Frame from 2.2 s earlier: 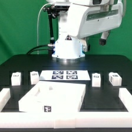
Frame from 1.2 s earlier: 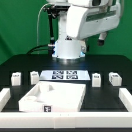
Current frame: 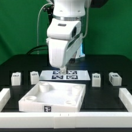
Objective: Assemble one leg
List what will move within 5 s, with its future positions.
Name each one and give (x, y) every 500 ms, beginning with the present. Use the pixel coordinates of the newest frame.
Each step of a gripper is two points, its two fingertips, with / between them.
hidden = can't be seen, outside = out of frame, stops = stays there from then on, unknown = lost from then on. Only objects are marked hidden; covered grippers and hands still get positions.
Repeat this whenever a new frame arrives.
white square tabletop: (54, 97) (54, 97) (54, 97) (54, 97) (53, 97) (53, 97) (61, 98) (75, 99) (87, 100) (97, 101) (99, 101)
gripper: (64, 73)/(71, 64) (60, 83)/(65, 73) (60, 91)/(65, 80) (61, 91)/(65, 82) (63, 87)/(63, 85) (63, 87)/(63, 85) (69, 87)/(69, 85) (71, 88)/(71, 87) (85, 88)/(85, 87) (94, 91)/(93, 89) (95, 93)/(94, 88)

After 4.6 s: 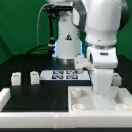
gripper: (95, 91)/(94, 90) (96, 94)/(95, 86) (98, 94)/(97, 84) (101, 75)/(100, 67) (100, 75)/(103, 67) (94, 72)/(109, 68) (103, 69)/(122, 68) (109, 71)/(126, 69) (107, 70)/(124, 69) (107, 72)/(123, 72) (108, 75)/(124, 75)

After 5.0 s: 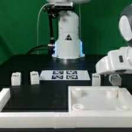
white table leg: (115, 79) (116, 79) (116, 79) (116, 79) (115, 71) (113, 64) (108, 57) (107, 56) (111, 62) (113, 67) (118, 69)
gripper: (108, 75)/(124, 75) (107, 79)/(123, 78) (109, 79)/(122, 79) (112, 79)/(119, 79) (109, 63)/(116, 63) (106, 58)/(114, 58) (103, 54)/(111, 54) (102, 53)/(111, 53) (105, 57)/(114, 56) (108, 65)/(118, 64) (109, 65)/(119, 64)

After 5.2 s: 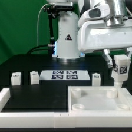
white table leg: (121, 70) (123, 80) (124, 85) (125, 87) (126, 88) (125, 91) (125, 95) (125, 95) stops
gripper: (115, 66)/(125, 65) (118, 77)/(128, 76) (118, 80)/(129, 78) (119, 81)/(129, 80) (120, 84)/(130, 82) (118, 89)/(129, 87) (118, 90)/(128, 89) (114, 90)/(131, 88) (112, 90)/outside (117, 84)/outside (118, 86)/outside

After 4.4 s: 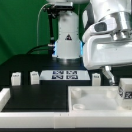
gripper: (117, 83)/outside (119, 85)/outside (115, 86)/outside (117, 88)/outside (112, 94)/outside (120, 93)/(131, 91) (119, 92)/(131, 91) (118, 90)/(129, 93) (119, 89)/(126, 94) (117, 87)/outside (114, 89)/outside

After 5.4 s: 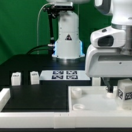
gripper: (113, 92)/outside (114, 93)/outside (120, 93)/(131, 92) (119, 91)/(131, 94) (122, 90)/(129, 95) (117, 88)/outside (113, 91)/outside (112, 93)/outside (117, 93)/(131, 92) (119, 93)/(130, 92) (118, 91)/(129, 94)

